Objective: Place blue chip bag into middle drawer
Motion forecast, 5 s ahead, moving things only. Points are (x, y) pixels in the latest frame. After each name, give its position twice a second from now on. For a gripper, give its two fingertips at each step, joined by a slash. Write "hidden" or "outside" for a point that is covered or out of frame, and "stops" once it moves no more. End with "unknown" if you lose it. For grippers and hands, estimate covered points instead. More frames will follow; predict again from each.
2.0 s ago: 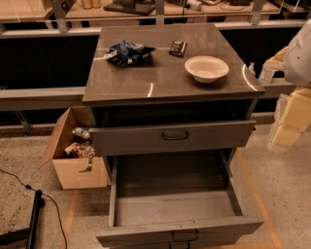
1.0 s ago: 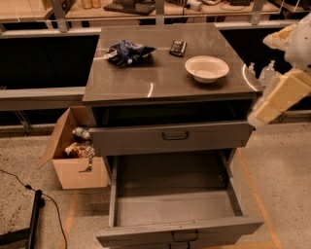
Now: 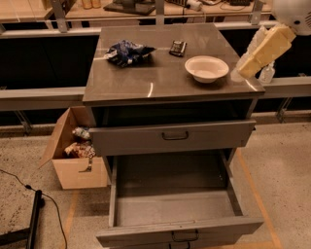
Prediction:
robot gripper with yellow fingers: (235, 78)/(251, 0) (224, 86)/(244, 11) (207, 105)/(231, 44) (198, 88)/(230, 36) (190, 54)/(235, 5) (185, 53)/(229, 4) (171, 50)/(210, 0) (154, 51)/(184, 4) (136, 58)/(169, 14) (128, 59)/(161, 18) (120, 60)/(154, 22)

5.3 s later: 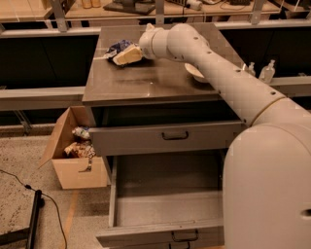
blue chip bag: (128, 53) (128, 53) (127, 53) (127, 52) (129, 50) (141, 40) (154, 35) (167, 57) (174, 74) (178, 90) (182, 105)
robot gripper with yellow fingers: (115, 61)/(149, 25) (120, 59)/(149, 30) (126, 54)/(144, 37) (131, 50)/(139, 43) (137, 47)/(140, 44) (152, 36)/(155, 32) (169, 30)/(173, 25) (187, 51)/(190, 43) (195, 67)/(197, 58) (199, 80)/(199, 71) (202, 93)/(202, 84)

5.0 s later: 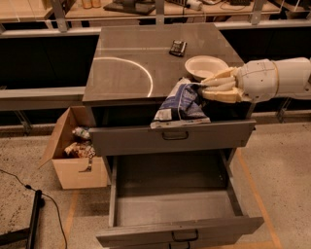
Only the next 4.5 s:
blue chip bag: (182, 105) (177, 137) (170, 168) (166, 187) (171, 185) (175, 183) (178, 185) (181, 190) (179, 194) (181, 204)
robot gripper with yellow fingers: (202, 93)/(202, 84) (195, 123)/(194, 114) (184, 153)/(183, 146) (177, 173)/(176, 167) (180, 173)/(180, 167) (183, 172)/(184, 166) (185, 175)/(186, 170) (186, 181)/(187, 175) (184, 186)/(186, 179) (178, 192)/(181, 177)

